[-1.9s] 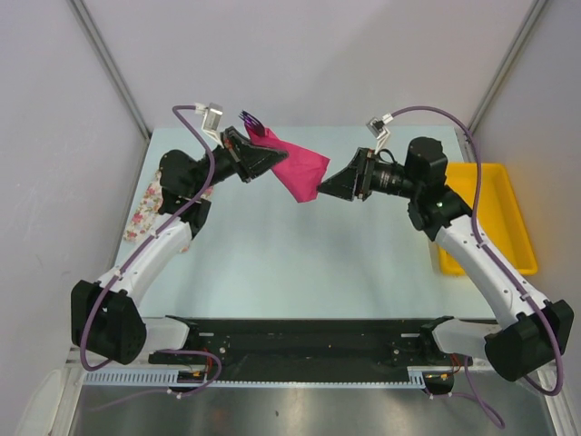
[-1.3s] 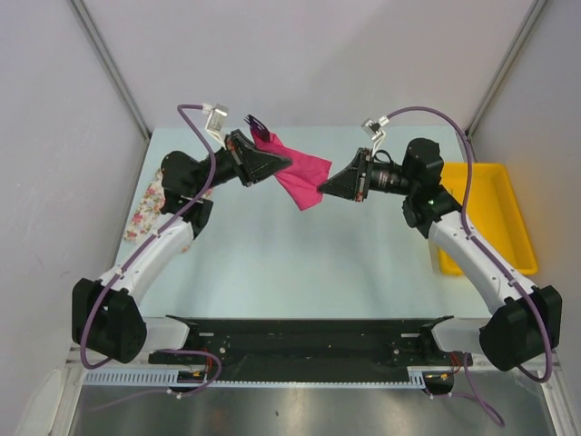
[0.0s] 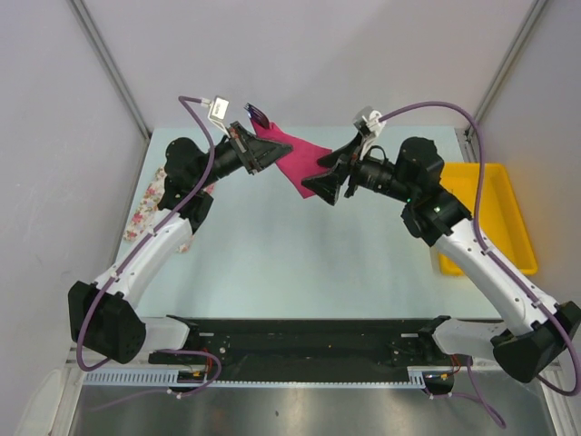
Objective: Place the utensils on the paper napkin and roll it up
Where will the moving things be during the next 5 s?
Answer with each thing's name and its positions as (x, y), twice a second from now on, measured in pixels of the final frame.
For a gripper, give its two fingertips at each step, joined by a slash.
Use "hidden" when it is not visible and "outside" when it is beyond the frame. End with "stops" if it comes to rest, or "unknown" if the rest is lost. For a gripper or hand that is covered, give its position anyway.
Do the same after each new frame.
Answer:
pink napkin roll with utensils: (292, 154) (289, 157) (286, 159) (288, 162) (290, 166) (291, 170) (291, 171) (290, 170) (288, 169) stops
robot's left gripper: (291, 145)/(291, 145) (294, 146)/(294, 146) (298, 154)/(298, 154) (301, 161)/(301, 161) (302, 162)/(302, 162) (303, 165)/(303, 165) (302, 167)/(302, 167) (303, 167)/(303, 167) (289, 160)/(291, 169) (291, 164)/(293, 172) (297, 170)/(297, 170)
robot's right gripper: (302, 180)/(317, 161) (293, 191)/(306, 171) (294, 193)/(302, 178) (298, 190)/(312, 169) (294, 194)/(308, 173) (295, 199)/(300, 188) (293, 200)/(296, 191) (292, 198)/(293, 194) (291, 194)/(291, 194) stops

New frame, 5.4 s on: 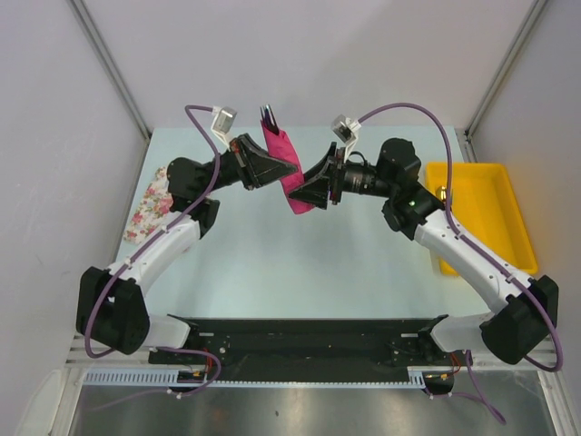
pink napkin roll with utensils: (286, 163) (286, 161) (287, 156) (293, 152) (297, 151) (323, 154) (413, 176) (474, 212) (461, 214) (452, 218) (449, 220)
robot's left gripper: (297, 165)/(297, 165) (297, 162)/(297, 163) (297, 156)/(297, 156) (303, 152)/(303, 152) (304, 150)/(304, 150) (302, 154)/(304, 164) (309, 183)/(314, 201) (311, 191)/(317, 209) (314, 192)/(319, 208) stops
robot's right gripper: (288, 193)/(292, 184) (294, 195)/(294, 195) (299, 195)/(308, 181) (294, 173)/(300, 165) (295, 173)/(295, 173) (327, 174)/(327, 174) (446, 204)/(446, 204) (473, 226)/(473, 226) (461, 228)/(461, 228) (452, 228)/(452, 228) (447, 230)/(447, 230)

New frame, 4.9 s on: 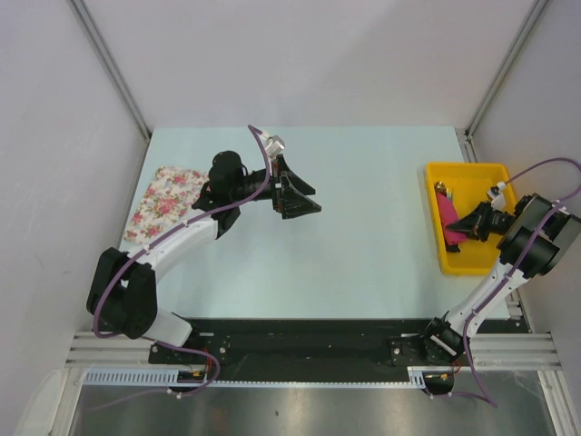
robot's right gripper: (448, 229)/(448, 229) (443, 232)/(445, 236) (444, 228)/(449, 237) (445, 226)/(453, 237) (446, 225)/(457, 237) (449, 221)/(460, 231) (458, 224)/(467, 229) (457, 234)/(465, 237) (454, 239)/(454, 239) (451, 238)/(453, 240) (460, 228)/(467, 231)

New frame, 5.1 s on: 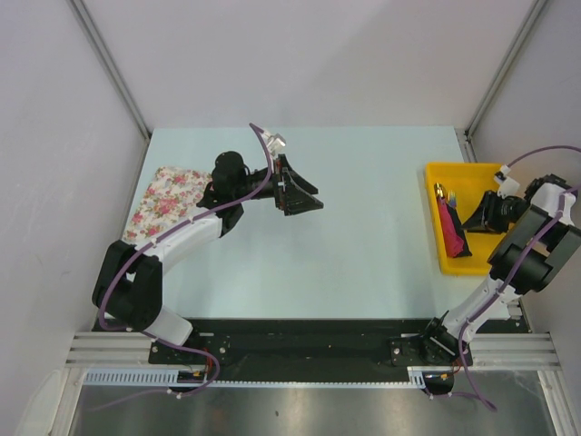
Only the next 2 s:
robot's left gripper: (319, 192)/(323, 204) (319, 192)/(323, 204) (319, 191)/(323, 204) (302, 187)/(312, 195) (246, 155)/(268, 159)
robot's right gripper: (462, 227)/(467, 229) (457, 241)/(460, 242) (456, 248)/(458, 249) (475, 227)/(479, 228) (420, 181)/(441, 180)

